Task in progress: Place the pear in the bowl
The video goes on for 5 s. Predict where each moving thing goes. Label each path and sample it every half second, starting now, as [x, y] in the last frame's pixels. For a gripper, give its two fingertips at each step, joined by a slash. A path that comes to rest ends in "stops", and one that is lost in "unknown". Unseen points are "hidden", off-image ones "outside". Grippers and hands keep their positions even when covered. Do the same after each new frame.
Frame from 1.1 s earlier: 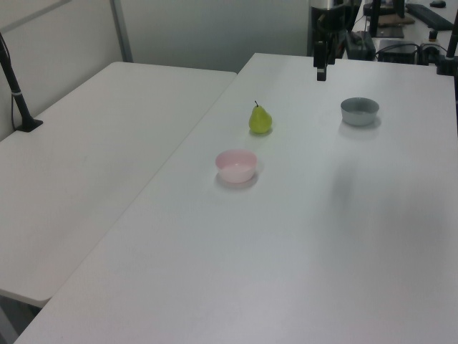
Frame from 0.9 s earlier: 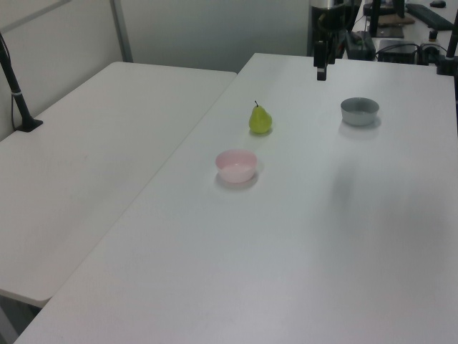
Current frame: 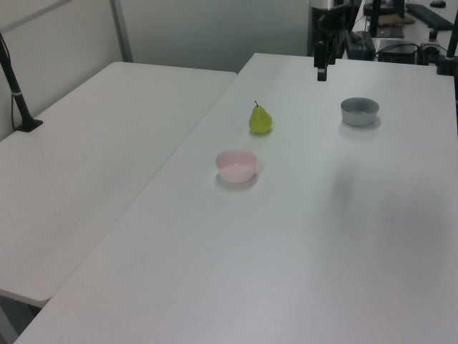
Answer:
green pear: [260, 120] [260, 120] [260, 120] [260, 120] [260, 120] [260, 120] [260, 120] [260, 119] [259, 117] [257, 104] [253, 104]
gripper: [330, 65]/[322, 81] [314, 70]/[304, 85] [291, 83]/[280, 97] [275, 97]/[265, 112] [269, 101]/[259, 117] [269, 108]/[261, 125] [269, 110]/[261, 127] [266, 113]/[259, 129] [265, 114]/[258, 128] [262, 98]/[255, 112] [259, 99]/[252, 113]

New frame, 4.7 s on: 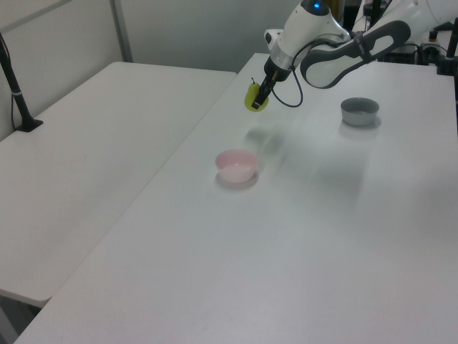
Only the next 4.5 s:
green pear: [256, 98] [251, 109] [246, 123] [240, 135] [240, 142] [242, 147] [241, 159] stops
gripper: [262, 93]/[255, 107] [258, 104]/[250, 118] [253, 119]/[244, 133] [246, 129]/[238, 144] [247, 134]/[238, 151] [248, 139]/[239, 156] [249, 139]/[238, 158] [246, 136]/[234, 156] [256, 117]/[241, 136] [299, 82]/[289, 99]

